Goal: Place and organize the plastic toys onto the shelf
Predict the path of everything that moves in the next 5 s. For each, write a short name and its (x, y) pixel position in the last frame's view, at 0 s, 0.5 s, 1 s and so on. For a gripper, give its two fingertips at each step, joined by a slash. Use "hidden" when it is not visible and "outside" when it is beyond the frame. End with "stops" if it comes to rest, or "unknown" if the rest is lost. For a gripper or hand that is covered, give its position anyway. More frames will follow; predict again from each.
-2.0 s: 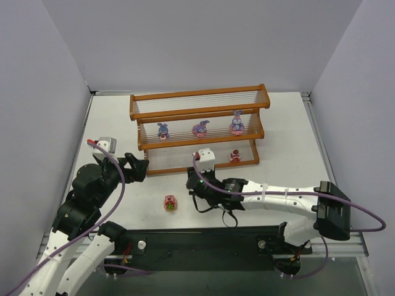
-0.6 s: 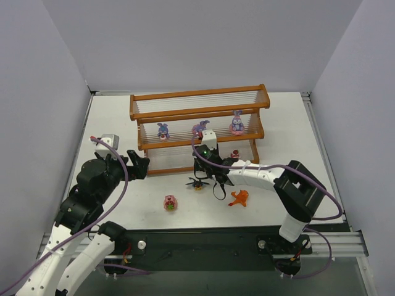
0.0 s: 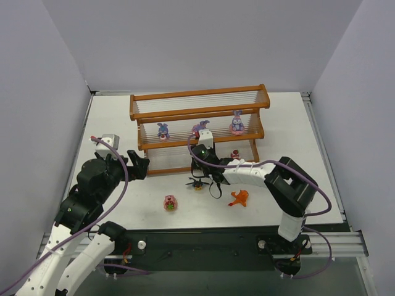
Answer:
robot's left gripper: (128, 159)/(149, 159) (128, 159)/(149, 159) (127, 159)/(149, 159) (126, 159)/(148, 159) (122, 163)/(143, 162) (119, 168)/(140, 167) (118, 168)/(139, 168) (118, 168)/(139, 168) (117, 168)/(138, 167) stops
robot's right gripper: (196, 158)/(203, 157) (196, 158)/(203, 156) (193, 159)/(204, 156) (189, 157)/(203, 153) (163, 200)/(178, 191) (166, 211)/(176, 205) (166, 206)/(171, 204) (167, 203)/(172, 200) (168, 171)/(171, 170) (163, 163)/(165, 162) (163, 159)/(164, 159)

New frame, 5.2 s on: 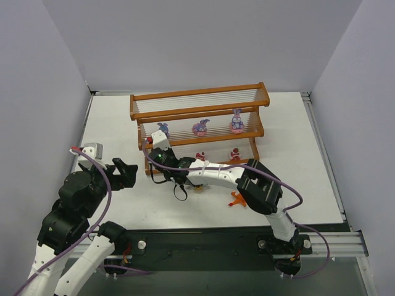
black and yellow bat-winged toy: (197, 183) (197, 183) hidden hidden hidden hidden hidden hidden hidden (186, 160) hidden
robot's left gripper: (115, 166)/(137, 165) (116, 166)/(138, 165) (116, 166)/(138, 165) (116, 166)/(138, 165) (116, 165)/(137, 164) (118, 166)/(139, 164) (119, 165)/(140, 164) (119, 165)/(140, 164) (119, 164)/(140, 163) (117, 159)/(138, 157) (112, 158)/(134, 153)
robot's right gripper: (162, 158)/(164, 157) (162, 158)/(164, 157) (161, 161)/(168, 158) (162, 166)/(176, 159) (189, 181)/(205, 178) (193, 185)/(209, 183) (191, 183)/(205, 181) (194, 183)/(200, 182) (192, 183)/(199, 180) (184, 156)/(191, 151) (174, 127)/(180, 120)

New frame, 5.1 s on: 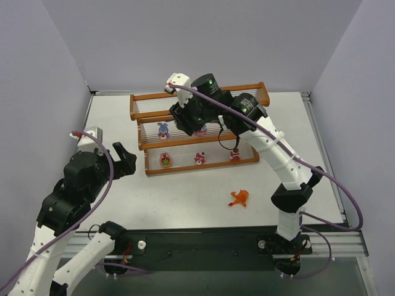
black and yellow bat-winged toy: hidden (207, 104) (226, 95) (232, 94) stops
robot's left gripper: (113, 160)/(135, 156) (114, 163)/(136, 157) (117, 164)/(139, 158) (120, 163)/(142, 158) (121, 162)/(143, 157) (122, 160)/(144, 155) (121, 160)/(144, 155) (121, 160)/(143, 155) (121, 160)/(143, 155) (141, 157)/(161, 156) (164, 167)/(184, 171)
robot's right gripper: (178, 125)/(183, 118) (210, 107)/(215, 100) (229, 97)/(234, 90) (230, 100)/(234, 95) (233, 97)/(237, 91) (233, 97)/(237, 91) (231, 99)/(238, 90) (230, 98)/(239, 87) (231, 94)/(243, 80) (252, 123)/(267, 120) (257, 187)/(257, 187)

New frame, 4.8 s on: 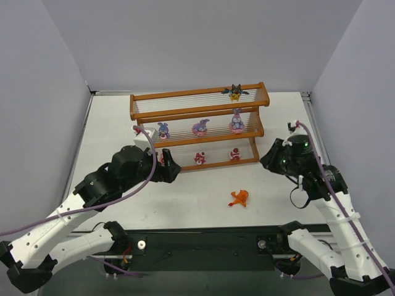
orange dragon toy: (239, 198) (239, 198) (237, 201) (233, 207) (231, 210) (230, 210) (218, 209) (210, 204) (212, 198) (212, 194) (212, 194)
robot's left gripper: (160, 164)/(180, 167) (161, 169)/(181, 172) (154, 173)/(174, 175) (146, 178)/(166, 178) (142, 182)/(162, 183) (142, 182)/(162, 183) (142, 183)/(162, 183) (143, 183)/(164, 184) (146, 186)/(166, 188) (154, 185)/(175, 186) (186, 183)/(206, 188)
robot's right gripper: (260, 159)/(262, 160) (252, 185)/(252, 185) (244, 190)/(244, 190) (234, 200)/(234, 200) (240, 206)/(240, 206) (238, 219)/(238, 219) (226, 216)/(226, 216) (202, 217)/(202, 217) (194, 210)/(197, 212) (230, 179)/(239, 187) (224, 183)/(233, 189)

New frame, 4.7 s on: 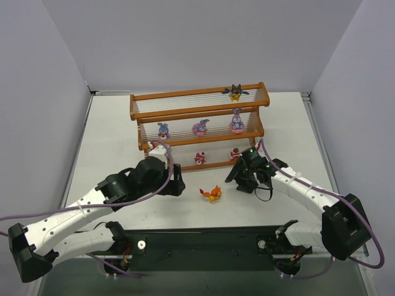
orange dragon toy: (212, 194) (212, 194) (212, 194) (213, 194) (211, 183) (202, 169) (192, 159) (188, 152) (186, 143) (181, 119) hidden
robot's left gripper: (165, 184)/(185, 186) (191, 189)/(211, 190) (191, 194)/(208, 189) (198, 195)/(205, 191) (201, 192)/(203, 191) (190, 165)/(191, 164) (178, 153)/(179, 152) (178, 149)/(179, 148) (177, 148)/(177, 147) (134, 157)/(143, 144) (115, 178)/(133, 166)
robot's right gripper: (226, 182)/(235, 188) (223, 184)/(232, 189) (224, 185)/(232, 189) (226, 185)/(234, 190) (227, 183)/(236, 187) (211, 154)/(221, 152) (190, 153)/(198, 144) (183, 155)/(189, 145) (184, 151)/(187, 146) (176, 125)/(182, 122) (163, 111)/(172, 108)

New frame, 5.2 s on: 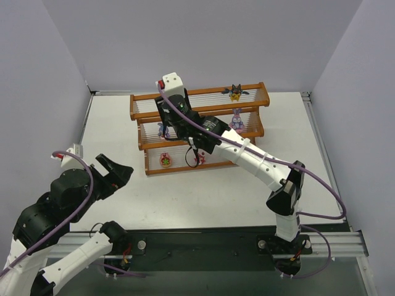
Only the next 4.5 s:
robot's right gripper: (166, 108)/(175, 105) (166, 104)/(175, 101) (167, 97)/(176, 94) (167, 99)/(176, 97) (164, 101)/(173, 98) (164, 101)/(173, 98) (166, 102)/(176, 99) (162, 105)/(178, 100) (158, 107)/(181, 99) (185, 104)/(212, 98)

